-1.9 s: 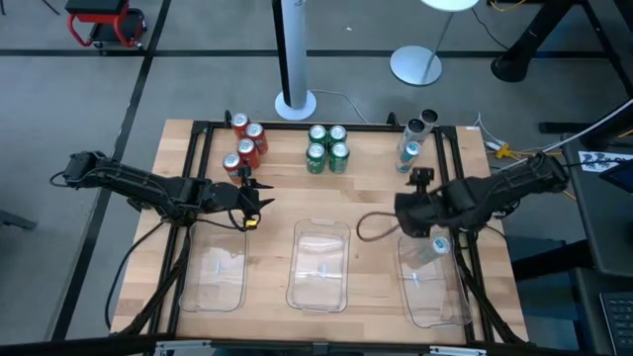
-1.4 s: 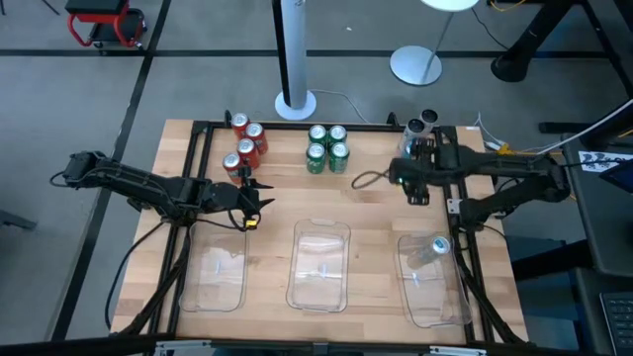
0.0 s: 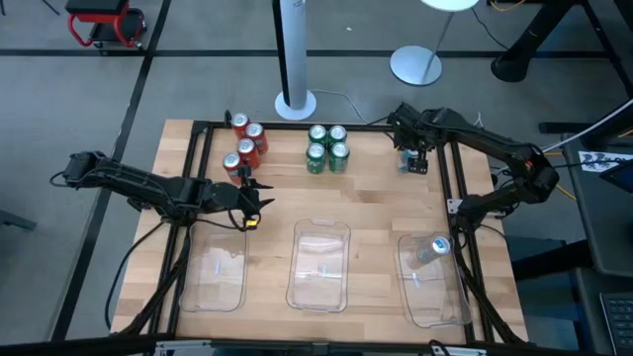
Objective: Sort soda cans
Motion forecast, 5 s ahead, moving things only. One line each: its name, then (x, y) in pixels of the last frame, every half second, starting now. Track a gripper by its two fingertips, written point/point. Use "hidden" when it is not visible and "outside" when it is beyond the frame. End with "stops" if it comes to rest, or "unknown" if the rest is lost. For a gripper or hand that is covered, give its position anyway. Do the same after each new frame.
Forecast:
small bottle with blue cap: (408, 157) (408, 157) (408, 157) (408, 157) (407, 157) (400, 167) (391, 196) (398, 229) (407, 243) hidden hidden
robot's right gripper: (414, 160)/(418, 138) (411, 164)/(414, 142) (406, 168)/(409, 147) (403, 170)/(404, 153) (403, 170)/(404, 157) (394, 172)/(393, 158) (389, 202)/(385, 186) (396, 241)/(392, 224) (408, 253)/(407, 235) (409, 258)/(408, 240) (411, 261)/(408, 245)

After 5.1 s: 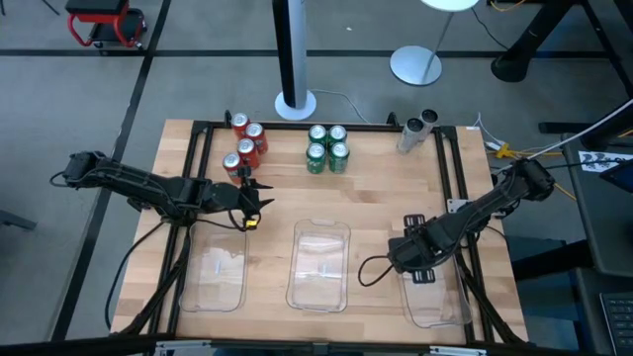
robot's right gripper: (412, 261)/(410, 245) (408, 261)/(405, 245) (408, 263)/(405, 244) (410, 267)/(406, 245) (413, 261)/(410, 238) (410, 247)/(407, 223) (399, 218)/(398, 195) (406, 177)/(402, 156) (411, 145)/(410, 124) (419, 132)/(419, 112) (418, 123)/(418, 103)

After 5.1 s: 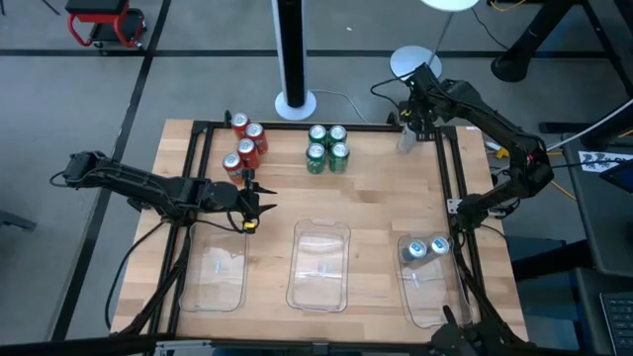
clear bottle with black cap: (409, 136) (409, 136) (409, 136) (409, 136) (409, 136) (409, 136) (409, 136) (400, 144) (387, 157) (377, 204) (390, 250)
robot's right gripper: (417, 124)/(417, 103) (414, 132)/(413, 108) (415, 137)/(413, 114) (413, 141)/(409, 119) (415, 145)/(412, 122) (412, 145)/(409, 125) (412, 142)/(410, 128) (406, 146)/(402, 132) (393, 163)/(387, 147) (387, 208)/(379, 191) (399, 255)/(391, 236)

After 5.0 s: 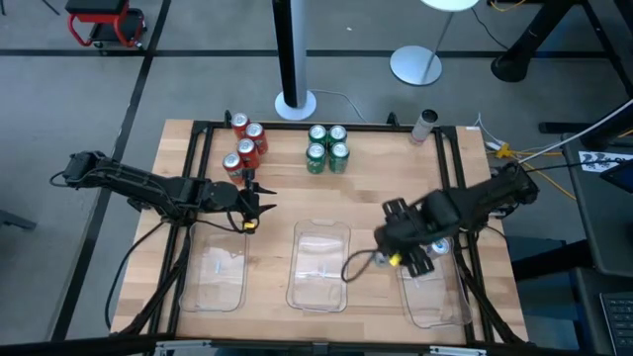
clear bottle with black cap: (390, 250) (412, 276) (427, 286) hidden hidden hidden hidden hidden (433, 274) stops
robot's right gripper: (399, 255)/(391, 236) (413, 280)/(408, 258) (434, 294)/(431, 273) (445, 287)/(441, 267) (443, 283)/(440, 265) (446, 287)/(441, 263) (443, 287)/(437, 260) (413, 265)/(410, 239) (376, 221)/(370, 196) (380, 179)/(373, 157) (402, 147)/(399, 121)

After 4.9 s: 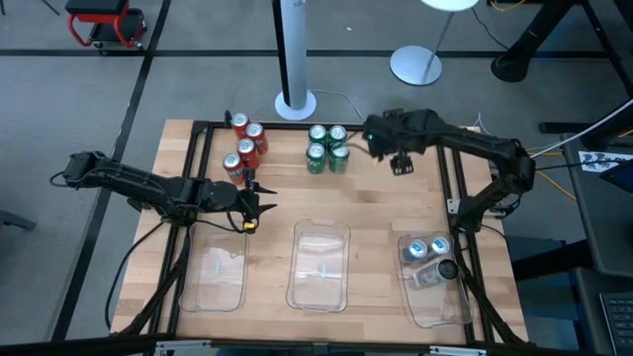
clear bottle with black cap: hidden hidden hidden hidden (423, 128) (423, 128) (423, 127) (421, 126) (420, 125) (405, 124) (384, 139)
robot's right gripper: (395, 155)/(391, 129) (422, 132)/(423, 106) (426, 125)/(426, 99) (427, 125)/(431, 101) (428, 128)/(432, 105) (425, 128)/(430, 105) (424, 133)/(428, 111) (422, 135)/(425, 119) (423, 135)/(423, 122) (412, 132)/(410, 117) (391, 143)/(387, 126)

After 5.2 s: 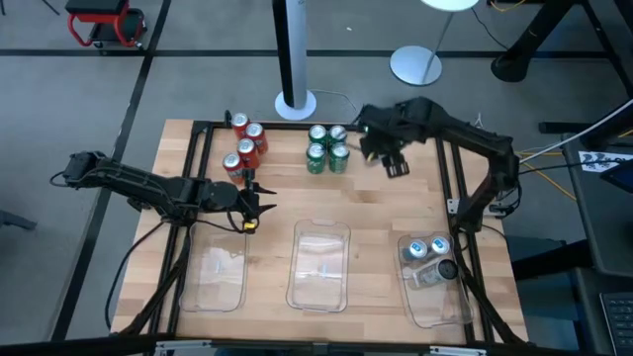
robot's right gripper: (384, 158)/(379, 141) (377, 209)/(370, 191) (391, 259)/(385, 239) (412, 283)/(407, 263) (419, 283)/(415, 264) (421, 281)/(416, 262) (426, 278)/(421, 259) (420, 280)/(416, 260) (420, 280)/(415, 259) (422, 283)/(416, 259) (408, 269)/(403, 244)

